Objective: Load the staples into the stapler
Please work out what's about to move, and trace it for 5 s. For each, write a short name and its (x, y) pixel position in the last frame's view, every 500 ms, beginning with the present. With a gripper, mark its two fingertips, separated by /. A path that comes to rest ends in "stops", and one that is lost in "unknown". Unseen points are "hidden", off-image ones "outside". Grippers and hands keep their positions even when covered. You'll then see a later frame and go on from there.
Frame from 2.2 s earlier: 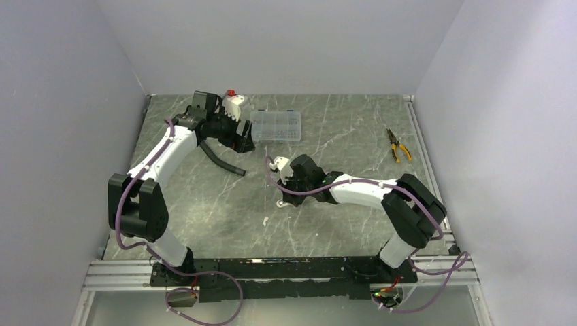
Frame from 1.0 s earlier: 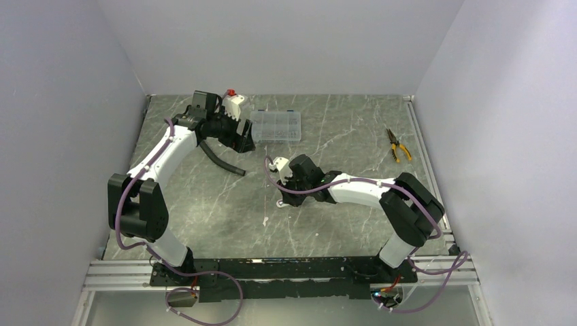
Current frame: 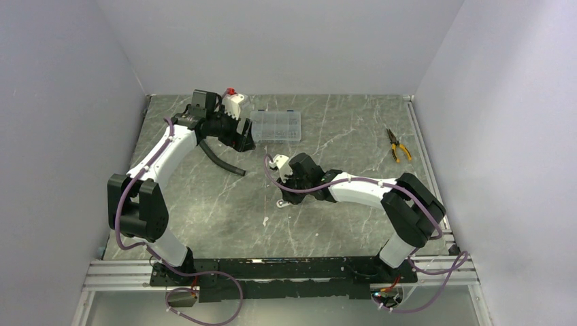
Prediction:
robot's left gripper: (239, 137)/(255, 147) (240, 137)/(255, 147) (240, 137)/(255, 147) (240, 137)/(255, 147) (239, 140)/(254, 153) (253, 142)/(264, 159) (261, 147)/(270, 165) stops
robot's right gripper: (283, 199)/(285, 197) (284, 197)/(285, 196) (284, 199)/(285, 197) (284, 200)/(285, 198) (281, 189)/(284, 183) (317, 169)/(323, 164) (337, 184)/(342, 180) stops

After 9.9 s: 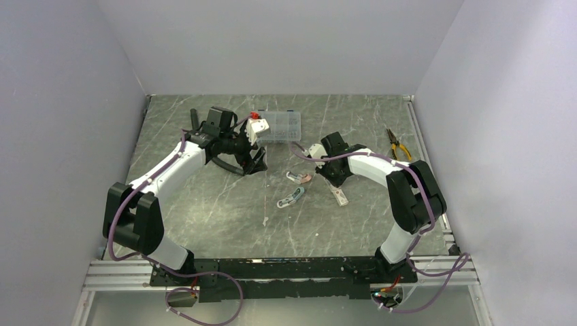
robot's right gripper: (334, 185)/(335, 183) (334, 181)/(335, 180) (333, 182)/(336, 178) (334, 185)/(336, 182) (334, 186)/(336, 183) (334, 184)/(334, 184) (333, 186)/(333, 186) (334, 195)/(334, 195) (340, 195)/(340, 194) (348, 188)/(349, 187) (336, 178)/(340, 175)

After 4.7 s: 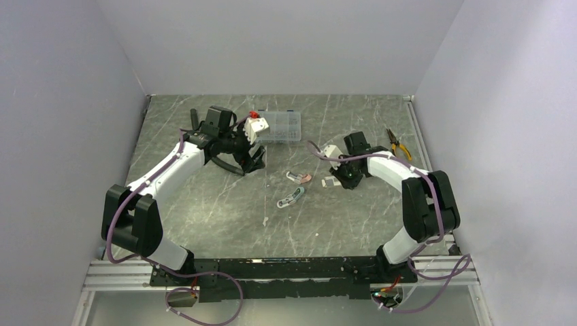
robot's left gripper: (255, 146)/(265, 166) (250, 143)/(262, 160) (249, 142)/(262, 159) (249, 142)/(262, 159) (249, 142)/(262, 159) (249, 142)/(262, 159) (249, 142)/(262, 159) (250, 141)/(263, 159) (274, 138)/(282, 159) (290, 145)/(294, 168) (298, 143)/(301, 163)
robot's right gripper: (344, 187)/(345, 185) (335, 179)/(338, 176) (334, 181)/(338, 178) (334, 179)/(338, 176) (334, 179)/(338, 177) (334, 180)/(338, 178) (335, 179)/(337, 178) (335, 172)/(337, 170) (313, 158)/(315, 156) (299, 148)/(301, 148) (298, 152)/(300, 151)

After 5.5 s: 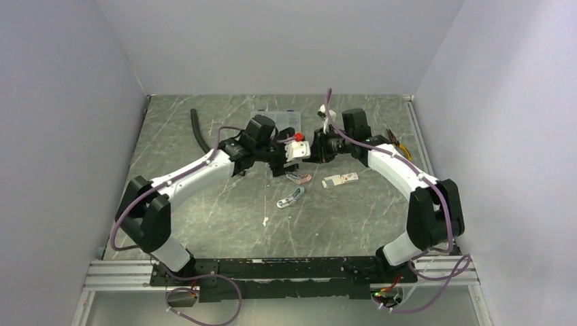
robot's left gripper: (292, 146)/(295, 169) (261, 138)/(267, 159) (285, 146)/(288, 167) (292, 148)/(295, 169) (296, 156)/(298, 173) (296, 159)/(297, 169) (297, 157)/(298, 165) (298, 160)/(299, 164) (294, 161)/(294, 165) (261, 182)/(261, 195) (263, 191)/(261, 197)
robot's right gripper: (303, 159)/(305, 158) (313, 191)/(315, 189) (297, 162)/(299, 161) (295, 165)/(297, 165) (296, 162)/(298, 161) (297, 161)/(299, 160) (297, 160)/(298, 160) (298, 160)/(301, 159) (304, 160)/(308, 159) (318, 165)/(323, 162) (320, 170)/(324, 167)

